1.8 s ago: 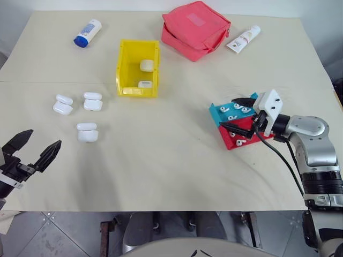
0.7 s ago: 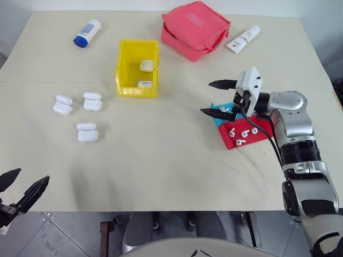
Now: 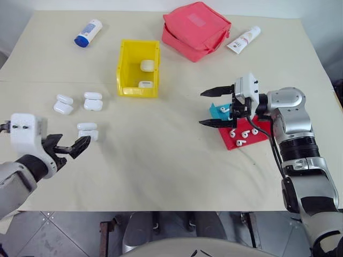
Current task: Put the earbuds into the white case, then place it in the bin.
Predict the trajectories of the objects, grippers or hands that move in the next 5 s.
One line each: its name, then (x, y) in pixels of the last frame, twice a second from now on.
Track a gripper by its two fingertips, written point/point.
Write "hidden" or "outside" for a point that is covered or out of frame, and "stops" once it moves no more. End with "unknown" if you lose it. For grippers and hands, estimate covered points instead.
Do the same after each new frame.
white earbud charging case: (88, 132) (90, 131) (91, 130) (94, 130) (99, 126) (105, 121) (111, 116) (172, 98) (199, 124) (202, 138) (202, 141)
red and blue tray: (243, 122) (245, 123) (246, 124) (247, 124) (246, 124) (246, 123) (245, 123) (249, 124) (254, 125) stops
white earbud: (241, 142) (243, 144) (244, 144) (244, 144) (244, 144) (244, 144) (243, 143) (246, 144) (249, 146) stops
white earbud: (256, 131) (258, 132) (259, 132) (259, 132) (259, 132) (259, 132) (258, 132) hidden (266, 135) stops
left gripper: (63, 134)/(91, 136) (73, 130)/(97, 135) (83, 126)/(104, 132) (92, 120)/(108, 127) (98, 117)/(113, 125) (100, 116)/(118, 124) (103, 115)/(123, 123) (165, 90)/(182, 112) (194, 113)/(205, 138) (198, 127)/(208, 152) (198, 130)/(209, 155)
right gripper: (200, 95)/(199, 122) (200, 96)/(199, 124) (200, 98)/(198, 125) (200, 98)/(198, 125) (200, 97)/(198, 124) (201, 96)/(198, 123) (202, 95)/(199, 122) (228, 100)/(223, 126) (258, 111)/(247, 138) (272, 126)/(260, 151) (278, 132)/(267, 153)

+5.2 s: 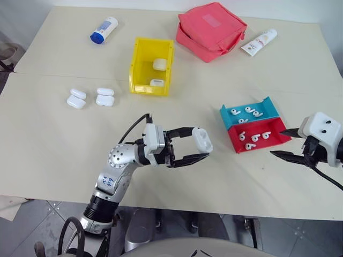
white earbud charging case: (203, 141) (202, 145) (204, 147) (206, 149) (206, 148) stops
left gripper: (198, 130)/(210, 154) (198, 133)/(209, 158) (200, 135)/(211, 160) (202, 137)/(214, 162) (202, 136)/(214, 161) stops
right gripper: (279, 132)/(270, 152) (270, 130)/(265, 148) (265, 127)/(260, 144) (260, 126)/(255, 141) (258, 124)/(252, 138) (257, 124)/(251, 139) (256, 129)/(250, 144) (254, 134)/(249, 148) (251, 135)/(247, 146) (249, 135)/(247, 144) (248, 138)/(247, 140)

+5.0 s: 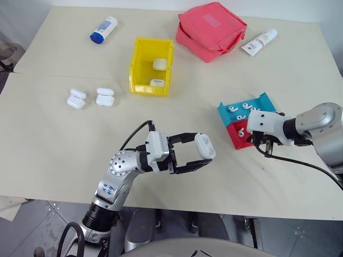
right gripper: (248, 138)/(247, 140) (249, 135)/(247, 138) (248, 134)/(247, 136) (255, 134)/(253, 137) (263, 143)/(261, 145) (264, 143)/(263, 145) (264, 143)/(262, 145) (266, 144)/(264, 146) (264, 144)/(262, 148) (262, 138)/(258, 148) (259, 129)/(256, 141)

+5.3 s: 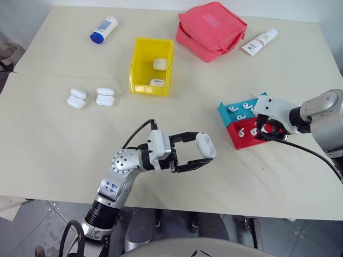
white earbud charging case: (206, 146) (206, 146) (206, 146) (204, 144) (201, 142) (197, 137) (194, 137) (192, 136) (191, 137) (191, 140) (191, 140)
white earbud: (263, 130) (263, 129) (262, 128) (252, 124) (241, 119) (224, 119) (213, 123) (202, 126) (193, 127) (194, 132) (195, 133)
left gripper: (202, 134)/(213, 158) (202, 134)/(213, 158) (201, 134)/(213, 158) (199, 132)/(211, 157) (197, 131)/(208, 155) (194, 127)/(204, 152) (191, 126)/(201, 152) (189, 125)/(198, 152) (187, 125)/(196, 153) (188, 128)/(197, 155) (189, 128)/(196, 155)
right gripper: (257, 124)/(255, 137) (258, 125)/(258, 134) (257, 124)/(258, 132) (249, 120)/(249, 128) (240, 115)/(237, 123) (223, 113)/(220, 123) (212, 116)/(209, 126) (201, 119)/(198, 128) (192, 121)/(189, 130) (194, 126)/(191, 136) (195, 128)/(193, 138)

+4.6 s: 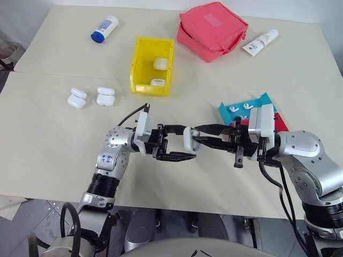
white earbud charging case: (191, 141) (191, 140) (189, 138) (186, 134) (184, 128) (187, 124) (190, 124) (193, 127) (193, 131) (193, 134) (193, 135)
white earbud: (195, 134) (195, 133) (192, 131) (189, 127) (186, 121) (189, 117) (192, 116) (195, 119) (195, 123) (195, 127) (194, 128)
left gripper: (189, 128)/(197, 156) (189, 128)/(196, 155) (186, 126)/(194, 153) (183, 122)/(192, 148) (180, 116)/(190, 143) (182, 112)/(193, 138) (186, 112)/(196, 138) (188, 115)/(200, 141) (188, 119)/(201, 145) (188, 122)/(200, 148) (188, 122)/(200, 149)
right gripper: (195, 128)/(192, 138) (195, 128)/(193, 138) (194, 122)/(192, 138) (200, 119)/(197, 136) (240, 114)/(231, 131) (283, 119)/(266, 139) (282, 112)/(267, 129) (258, 99)/(249, 112) (250, 96)/(242, 107) (248, 99)/(241, 111) (246, 98)/(240, 109)

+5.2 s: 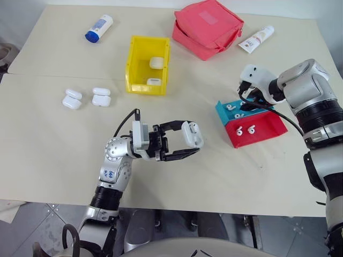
white earbud charging case: (192, 135) (191, 135) (191, 135) (190, 134) (186, 128) (186, 124) (190, 125) (195, 125) (194, 123) stops
white earbud: (194, 128) (193, 128) (192, 128) (191, 127) (187, 121) (188, 118) (191, 119) hidden (198, 116) (197, 117) (195, 117)
white earbud: (244, 104) (244, 104) hidden hidden (240, 103) (232, 107) (215, 114) (193, 120) (195, 127) stops
left gripper: (188, 123)/(200, 149) (186, 123)/(199, 149) (186, 124)/(199, 149) (185, 123)/(198, 148) (181, 117)/(193, 141) (183, 113)/(192, 138) (187, 114)/(195, 139) (192, 113)/(200, 139) (192, 111)/(200, 138) (191, 111)/(199, 139) (189, 112)/(197, 138)
right gripper: (246, 98)/(240, 109) (244, 99)/(238, 110) (241, 103)/(238, 108) (240, 100)/(238, 103) (238, 95)/(234, 100) (233, 104)/(230, 107) (216, 110)/(214, 112) (194, 117)/(191, 119) (196, 122)/(193, 125) stops

